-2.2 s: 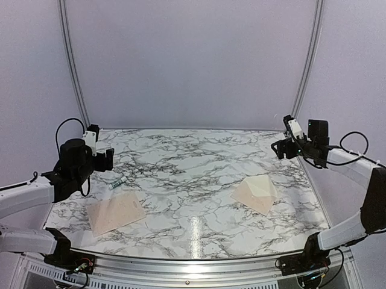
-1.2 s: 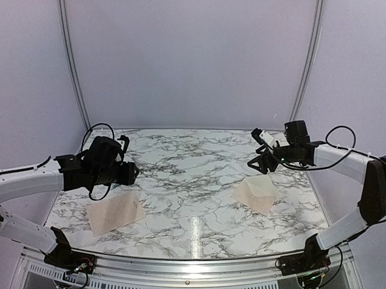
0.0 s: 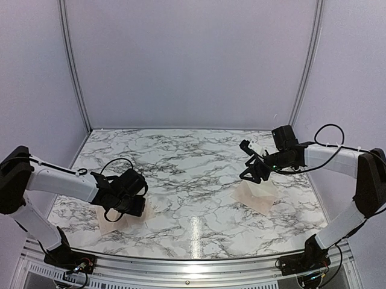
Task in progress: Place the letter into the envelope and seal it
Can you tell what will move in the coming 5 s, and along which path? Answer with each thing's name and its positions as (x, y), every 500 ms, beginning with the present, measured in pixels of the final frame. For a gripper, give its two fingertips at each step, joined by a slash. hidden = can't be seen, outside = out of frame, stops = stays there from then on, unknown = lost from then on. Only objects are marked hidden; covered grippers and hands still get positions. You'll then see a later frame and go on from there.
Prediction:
folded paper letter: (125, 213) (154, 212) (161, 213) (161, 213) (161, 213) (161, 212) (162, 210) (162, 210) (162, 210) (167, 199) (173, 185)
robot's left gripper: (139, 208)/(140, 208) (181, 210)/(181, 210) (161, 179)/(177, 181) (116, 200)/(134, 194) (122, 207)/(137, 199) (131, 206)/(146, 197) (144, 195)/(157, 186) (143, 201)/(152, 193) (144, 198)/(145, 198) (158, 172)/(158, 172) (184, 158)/(184, 158)
robot's right gripper: (240, 177)/(246, 165) (240, 177)/(246, 166) (234, 178)/(239, 166) (192, 202)/(193, 193) (187, 216)/(187, 209) (185, 215)/(186, 210) (184, 215)/(185, 209) (183, 215)/(184, 209) (183, 215)/(184, 209) (203, 191)/(206, 182) (216, 152)/(219, 141)

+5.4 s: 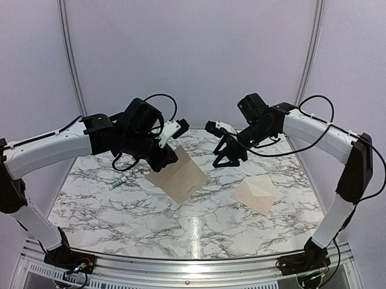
folded paper letter: (178, 174) (176, 173) (178, 175) (179, 173) (199, 175) (208, 190) (209, 193) (213, 191) (214, 180) (219, 155) (223, 154)
robot's left gripper: (176, 160)/(176, 160) (174, 158)/(174, 159) (175, 160)/(175, 160) (175, 155)/(176, 158) (143, 123)/(158, 137) (177, 174)/(187, 191) (196, 184)/(200, 194) (204, 191)/(205, 192) (204, 182)/(204, 182) (211, 152)/(211, 152) (216, 158)/(216, 158)
robot's right gripper: (214, 166)/(215, 154) (204, 175)/(204, 164) (198, 176)/(198, 168) (197, 177)/(197, 177) (212, 172)/(212, 171) (216, 175)/(216, 175) (216, 181)/(215, 180) (215, 182)/(215, 182) (245, 150)/(245, 140) (246, 149)/(241, 142) (239, 156)/(232, 148)

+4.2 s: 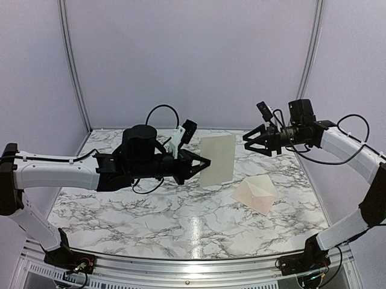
folded paper letter: (217, 160) (221, 151) (225, 156) (206, 158) (198, 155) (196, 154) (186, 146) (178, 145) (171, 145) (172, 146) (190, 151)
pink envelope: (256, 194) (256, 194) (256, 194) (256, 194) (256, 194) (253, 196) (236, 197) (210, 200) (184, 202) (173, 206) (173, 206)
robot's left gripper: (209, 162)/(209, 162) (213, 154)/(213, 154) (217, 159)/(217, 159) (200, 161)/(200, 161) (190, 156)/(190, 156) (189, 156)/(189, 156) (179, 150)/(180, 150) (164, 147)/(164, 147) (163, 149)/(163, 149) (163, 150)/(163, 150) (184, 150)/(184, 150)
robot's right gripper: (245, 146)/(244, 139) (245, 152)/(238, 145) (236, 156)/(230, 150) (255, 156)/(260, 150) (266, 177)/(273, 170) (265, 184)/(267, 183) (247, 184)/(247, 184) (206, 192)/(206, 192) (189, 189)/(189, 189) (182, 192)/(185, 188) (231, 148)/(233, 143)

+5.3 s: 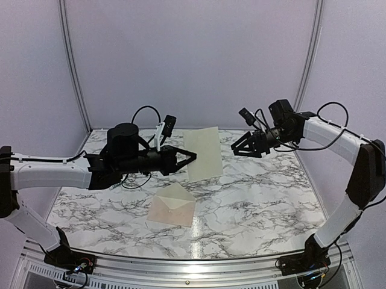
folded paper letter: (203, 154) (210, 154) (209, 151) (210, 152) (229, 154) (234, 167) (235, 174) (235, 174) (234, 173) (225, 167) (203, 170)
pink envelope: (173, 206) (173, 206) (173, 206) (173, 206) (173, 206) (173, 206) (173, 206) (173, 207) (177, 207) (178, 194) (180, 195)
robot's left gripper: (195, 156)/(195, 156) (201, 155)/(201, 155) (201, 152)/(201, 152) (200, 153)/(202, 153) (167, 148)/(180, 152) (161, 174)/(168, 181) (168, 185)/(173, 190) (173, 189)/(175, 191) (175, 191)/(176, 191) (175, 172)/(175, 173) (179, 175)/(179, 175)
robot's right gripper: (234, 153)/(232, 148) (220, 154)/(216, 150) (219, 153)/(217, 152) (218, 153)/(218, 153) (236, 155)/(236, 154) (241, 169)/(241, 169) (241, 175)/(241, 175) (241, 175)/(241, 175) (241, 175)/(241, 175) (232, 164)/(232, 164) (211, 165)/(210, 165)

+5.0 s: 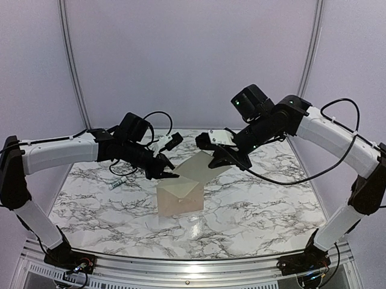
folded paper letter: (201, 170) (190, 187) (190, 187) (191, 188) (190, 190) (191, 192) (191, 192) (191, 190) (191, 188) (192, 181) (191, 179)
pink envelope: (180, 195) (185, 200) (185, 199) (186, 201) (185, 199) (187, 200) (187, 199) (188, 197) (189, 193) (190, 185) (189, 182)
robot's left gripper: (179, 176)/(179, 176) (184, 184)/(184, 184) (185, 184)/(185, 184) (185, 185)/(185, 185) (185, 185)/(185, 185) (188, 188)/(188, 188) (189, 186)/(189, 186) (189, 183)/(189, 183) (190, 177)/(190, 177) (190, 170)/(190, 170) (191, 167)/(191, 167)
robot's right gripper: (210, 167)/(210, 167) (203, 181)/(203, 181) (204, 179)/(204, 178) (204, 180)/(204, 179) (204, 183)/(204, 183) (203, 185)/(203, 184) (202, 185)/(202, 185) (202, 179)/(202, 179) (201, 176)/(201, 176) (201, 168)/(201, 168) (202, 168)/(202, 168)

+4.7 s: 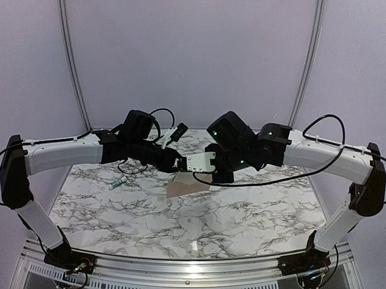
folded paper letter: (192, 178) (191, 179) (190, 181) (188, 183) (188, 187) (189, 191) (187, 189) (186, 187) (187, 187) (188, 188) (186, 179)
pink envelope: (189, 181) (189, 182) (188, 182) (187, 181) (188, 185) (189, 188) (187, 187) (186, 185) (186, 184) (187, 184) (186, 175)
robot's left gripper: (190, 168)/(190, 168) (191, 167)/(191, 167) (191, 169)/(192, 169) (192, 172)/(192, 172) (190, 175)/(190, 175) (190, 176)/(190, 176) (190, 176)/(190, 176) (190, 176)/(190, 176) (189, 175)/(189, 175) (185, 169)/(185, 169) (181, 157)/(181, 157)
robot's right gripper: (203, 170)/(203, 169) (201, 169)/(201, 168) (200, 176)/(200, 176) (198, 182)/(198, 181) (198, 186)/(196, 178) (196, 182)/(196, 181) (194, 186)/(194, 185) (192, 186)/(192, 185) (190, 186)/(190, 186) (200, 183)/(198, 169) (229, 154)/(234, 139)

